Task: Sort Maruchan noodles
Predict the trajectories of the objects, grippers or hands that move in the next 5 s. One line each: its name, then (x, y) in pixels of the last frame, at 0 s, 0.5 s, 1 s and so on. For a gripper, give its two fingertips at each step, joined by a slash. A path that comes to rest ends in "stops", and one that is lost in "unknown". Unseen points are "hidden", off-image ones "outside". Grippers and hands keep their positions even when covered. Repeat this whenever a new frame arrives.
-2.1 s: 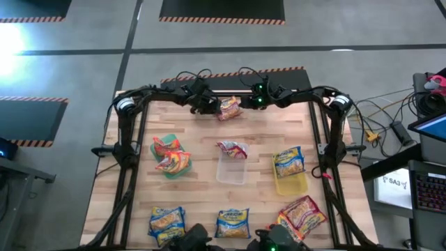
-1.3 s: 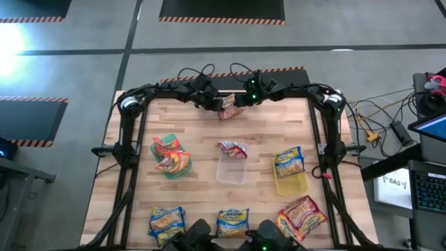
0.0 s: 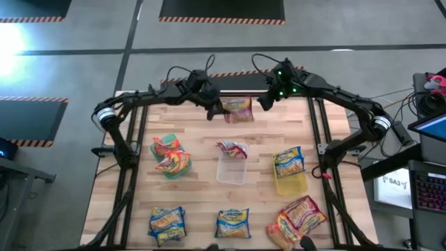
red Maruchan noodle packet: (238, 110) (233, 135) (230, 150) (233, 148) (233, 147) (234, 149) (235, 153) stops
red Maruchan noodle packet: (233, 150) (233, 150) (233, 149) (235, 144) (236, 142) stops
clear plastic container: (232, 164) (232, 164) (232, 162) (233, 157) (233, 155) stops
robot's left gripper: (229, 111)/(230, 113) (223, 135)/(223, 138) (220, 149)/(221, 152) (225, 148)/(225, 151) (226, 148)/(226, 152) (226, 142)/(226, 149) (224, 135)/(226, 145) (218, 149)/(218, 160) (210, 143)/(211, 153) (207, 153)/(209, 163) (188, 193)/(191, 203)

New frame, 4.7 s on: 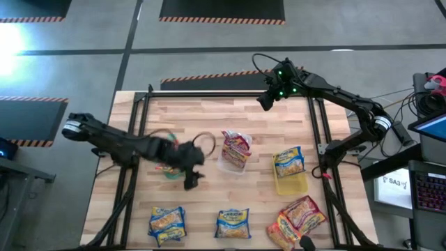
blue Maruchan noodle packet: (167, 227) (167, 227) (167, 227) (167, 226) (169, 224) (172, 221) (174, 216) (173, 215) (173, 215) (180, 206) (192, 187)
robot's left gripper: (203, 165)/(204, 176) (179, 201)/(184, 210) (162, 219)/(169, 224) (151, 227)/(162, 230) (146, 226)/(159, 230) (155, 220)/(167, 225) (162, 215)/(170, 219) (165, 217)/(166, 218) (165, 219)/(166, 219) (174, 209)/(174, 210) (186, 190)/(186, 191)

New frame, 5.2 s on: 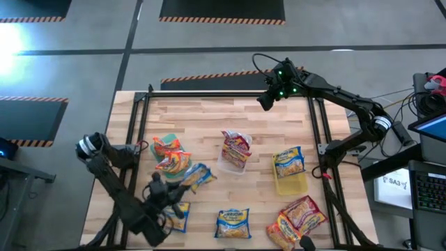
blue Maruchan noodle packet: (197, 178) (199, 163) (200, 151) (203, 142) (207, 127) (215, 119) (228, 107) (241, 101) (243, 99) (246, 97) (249, 96)
robot's left gripper: (190, 179)/(190, 180) (192, 166)/(193, 166) (194, 150)/(194, 150) (202, 145)/(202, 145) (198, 125)/(199, 125) (204, 120)/(205, 120) (223, 103)/(223, 103) (236, 98)/(236, 98) (237, 101)/(237, 101) (240, 95)/(241, 95) (242, 96)/(242, 96)
robot's right gripper: (258, 98)/(261, 95) (256, 96)/(260, 95) (255, 94)/(259, 91) (259, 102)/(263, 98) (266, 110)/(269, 106) (268, 113)/(272, 109) (268, 116)/(271, 112) (262, 107)/(264, 104) (261, 116)/(262, 111) (258, 114)/(260, 108) (259, 107)/(261, 101)

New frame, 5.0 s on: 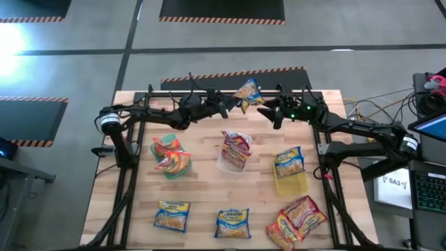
blue Maruchan noodle packet: (249, 96) (251, 96) (252, 99) (255, 102) (256, 105) (256, 109) (273, 131) (291, 153) (296, 169) (289, 174) (290, 177)
robot's left gripper: (242, 96)/(242, 96) (243, 98)/(243, 99) (245, 102)/(245, 103) (252, 106)/(252, 106) (254, 109)/(254, 109) (248, 115)/(247, 117) (243, 110)/(242, 112) (241, 114)/(240, 115) (243, 117)/(242, 119) stops
robot's right gripper: (259, 107)/(261, 101) (260, 103)/(262, 96) (261, 102)/(262, 95) (261, 100)/(262, 96) (261, 102)/(261, 100) (264, 104)/(264, 103) (272, 114)/(272, 113) (292, 146)/(292, 145) (294, 167)/(294, 166) (291, 171)/(290, 170) (291, 169)/(291, 168)

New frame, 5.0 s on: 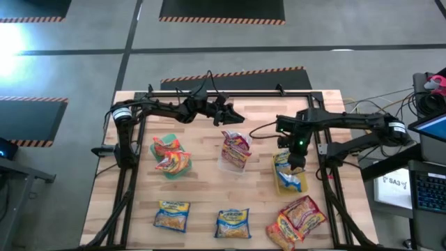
robot's left gripper: (244, 120)/(243, 121) (245, 130)/(243, 132) (239, 165)/(236, 166) (224, 191)/(223, 194) (214, 207)/(214, 211) (214, 218)/(216, 223) (217, 221)/(218, 225) (219, 225)/(220, 229) (221, 220)/(222, 225) (223, 215)/(224, 219) (224, 214)/(225, 218)
robot's right gripper: (291, 169)/(291, 168) (281, 168)/(281, 167) (271, 183)/(271, 182) (261, 204)/(260, 199) (247, 215)/(247, 210) (242, 215)/(243, 210) (243, 216)/(243, 210) (242, 222)/(243, 216) (240, 227)/(240, 220) (241, 227)/(241, 222) (242, 227)/(242, 224)

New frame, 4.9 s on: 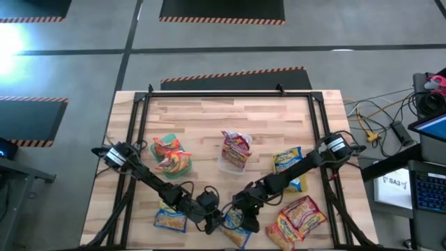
blue Maruchan noodle packet: (238, 228) (242, 231) (250, 211) (264, 197) (279, 184) (287, 173) (289, 173) (290, 176) stops
robot's left gripper: (223, 215)/(225, 218) (225, 213)/(226, 218) (223, 206)/(224, 211) (226, 197)/(228, 201) (229, 189)/(231, 193) (230, 184)/(232, 188) stops
robot's right gripper: (241, 227)/(241, 224) (247, 230)/(247, 230) (254, 215)/(254, 215) (267, 197)/(267, 197) (284, 189)/(284, 189) (293, 177)/(293, 177) (296, 179)/(296, 179) (300, 185)/(300, 185) (301, 191)/(301, 191) stops

